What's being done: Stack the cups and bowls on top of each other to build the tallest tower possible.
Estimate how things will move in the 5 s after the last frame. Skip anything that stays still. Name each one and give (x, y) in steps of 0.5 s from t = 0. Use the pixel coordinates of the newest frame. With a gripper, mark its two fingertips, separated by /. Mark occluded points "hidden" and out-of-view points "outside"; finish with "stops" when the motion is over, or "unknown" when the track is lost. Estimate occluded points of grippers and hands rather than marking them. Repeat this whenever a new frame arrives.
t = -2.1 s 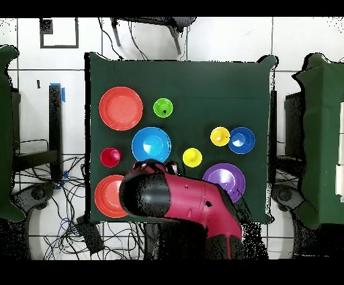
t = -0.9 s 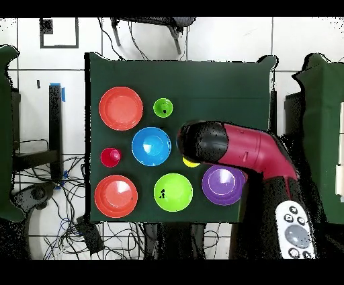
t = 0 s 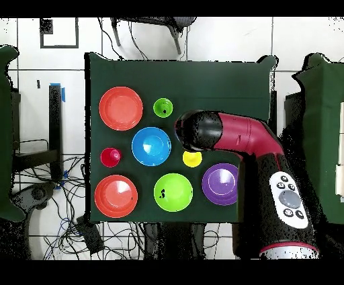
gripper: (186, 128)/(198, 128) (183, 128)/(195, 127) (182, 139)/(193, 137) (180, 143)/(190, 140) (176, 141)/(186, 139) (170, 139)/(181, 137) (165, 138)/(176, 135) (164, 144)/(174, 141) (163, 146)/(173, 142) stops

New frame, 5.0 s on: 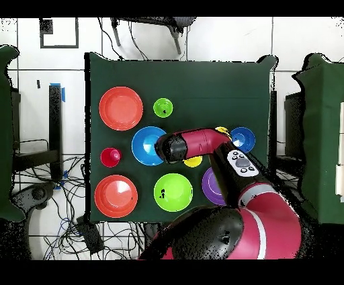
light blue bowl: (151, 146) (151, 146) (151, 146) (152, 146) (154, 145) (160, 142) (164, 143) (163, 142) hidden hidden (205, 123)
gripper: (163, 147)/(171, 144) (164, 141)/(173, 137) (167, 143)/(172, 141) (168, 141)/(169, 140) (168, 141)/(169, 140) (177, 138)/(177, 138) (183, 139)/(183, 139) (183, 125)/(183, 125) (196, 113)/(196, 113) (204, 112)/(204, 112) (214, 112)/(214, 112)

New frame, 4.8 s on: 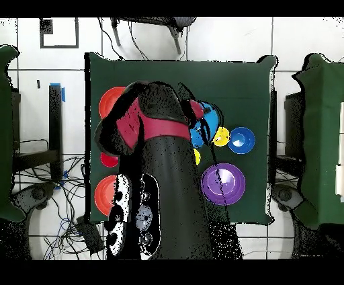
light blue bowl: (200, 123) (217, 122) (222, 116) (223, 105) (224, 94) (228, 93) (231, 95) (230, 92) (226, 90) (221, 91) (221, 93)
gripper: (208, 112)/(208, 112) (224, 114)/(224, 114) (230, 113)/(230, 113) (226, 99)/(226, 99) (226, 88)/(226, 88) (231, 87)/(231, 87) (232, 90)/(232, 90) (230, 87)/(230, 87) (224, 85)/(224, 85) (220, 88)/(220, 88) (220, 90)/(220, 90)

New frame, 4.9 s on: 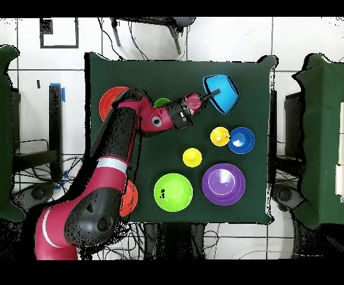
light blue bowl: (221, 94) (218, 91) (214, 91) (213, 91) (211, 88) (208, 84) (208, 88) (212, 96) (211, 99) (213, 99) (215, 102)
small green cup: (163, 108) (163, 108) (163, 108) (163, 107) hidden hidden hidden (166, 101) stops
gripper: (220, 90)/(220, 90) (219, 88)/(219, 88) (213, 88)/(213, 88) (212, 87)/(212, 87) (211, 85)/(211, 85) (208, 81)/(208, 81) (208, 85)/(208, 85) (212, 94)/(212, 94) (210, 97)/(210, 97) (212, 96)/(212, 96) (213, 99)/(213, 99)

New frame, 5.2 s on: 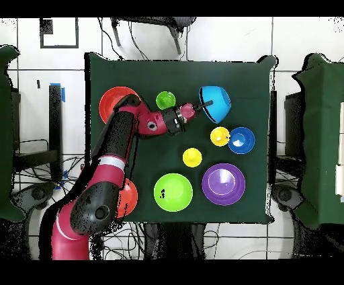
light blue bowl: (215, 104) (215, 103) (214, 102) (214, 100) (214, 100) (216, 100) (216, 100) (216, 99) (214, 99) (210, 100) (207, 99)
small green cup: (166, 101) (165, 99) (165, 97) (164, 94) (164, 92) (164, 94) (164, 94) (164, 94) (163, 94) (158, 92) (155, 89)
gripper: (213, 101)/(213, 101) (212, 99)/(212, 99) (212, 97)/(212, 97) (212, 95)/(212, 95) (211, 94)/(211, 94) (215, 94)/(215, 94) (215, 94)/(215, 94) (215, 92)/(215, 92) (211, 94)/(212, 94) (200, 92)/(203, 93) (198, 91)/(202, 92)

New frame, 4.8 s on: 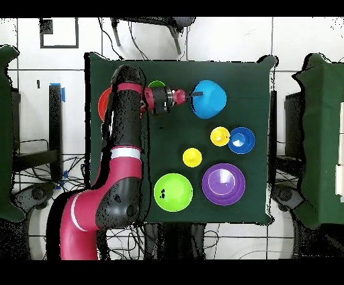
light blue bowl: (209, 99) (205, 98) (205, 100) (205, 103) (207, 107) stops
small green cup: (156, 90) (153, 88) hidden hidden (148, 87) stops
gripper: (199, 92)/(203, 92) (195, 89)/(200, 89) (188, 87)/(194, 87) (183, 95)/(191, 96) (185, 106)/(193, 108) (190, 123)/(198, 125) (193, 126)/(203, 128) (195, 121)/(206, 123) (205, 124)/(216, 127) (213, 137)/(224, 139) (218, 154)/(228, 155)

